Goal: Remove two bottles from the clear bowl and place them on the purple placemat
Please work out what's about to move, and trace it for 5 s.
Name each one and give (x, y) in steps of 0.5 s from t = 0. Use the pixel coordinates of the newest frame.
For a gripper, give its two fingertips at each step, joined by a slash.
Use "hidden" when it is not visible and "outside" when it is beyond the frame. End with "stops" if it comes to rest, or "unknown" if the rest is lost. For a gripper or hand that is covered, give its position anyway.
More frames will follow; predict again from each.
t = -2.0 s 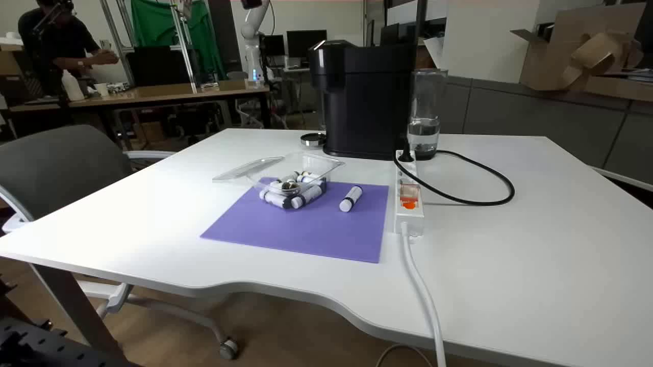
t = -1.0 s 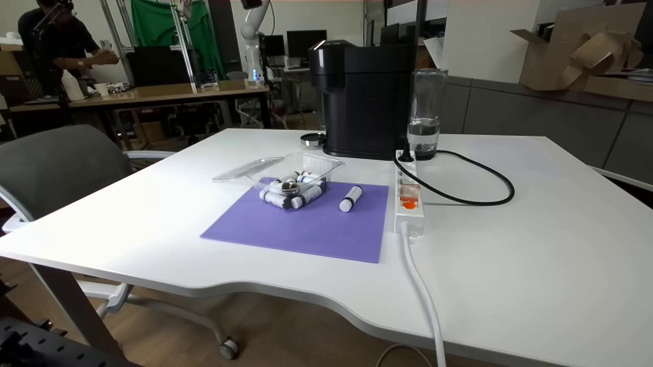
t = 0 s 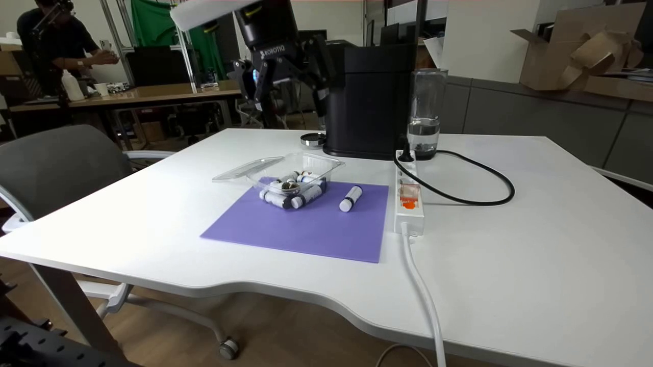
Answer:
gripper: (322, 115)/(276, 123) (322, 123)/(276, 130) (310, 149)/(267, 155) (320, 152)/(280, 159) (318, 164)/(280, 170) (313, 171)/(275, 177) (312, 178)/(274, 183) (304, 184)/(278, 187) (303, 185)/(296, 185) (310, 184)/(299, 186) (322, 191)/(292, 194)

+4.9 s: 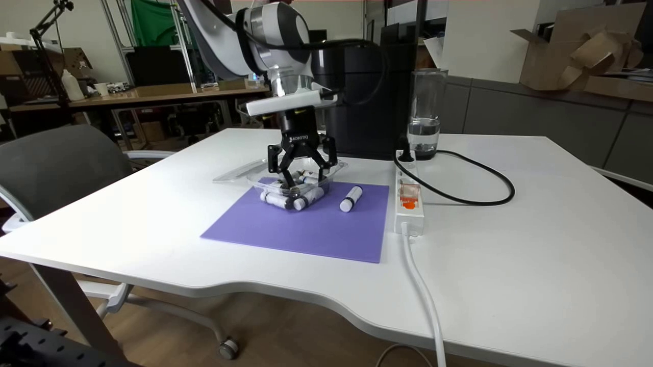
small white bottle with yellow-rimmed cap: (293, 183) (298, 185) (297, 183) (297, 181) (300, 168) (298, 143) (308, 126) (341, 133) (360, 157) (359, 187) (358, 206)
gripper: (322, 189)/(293, 192) (324, 193)/(287, 197) (317, 197)/(291, 199) (305, 198)/(292, 200) (307, 186)/(295, 188) (305, 158)/(292, 161) (317, 143)/(304, 147) (351, 153)/(336, 156) (372, 178)/(356, 180) (370, 207)/(354, 209) (373, 219)/(358, 220)

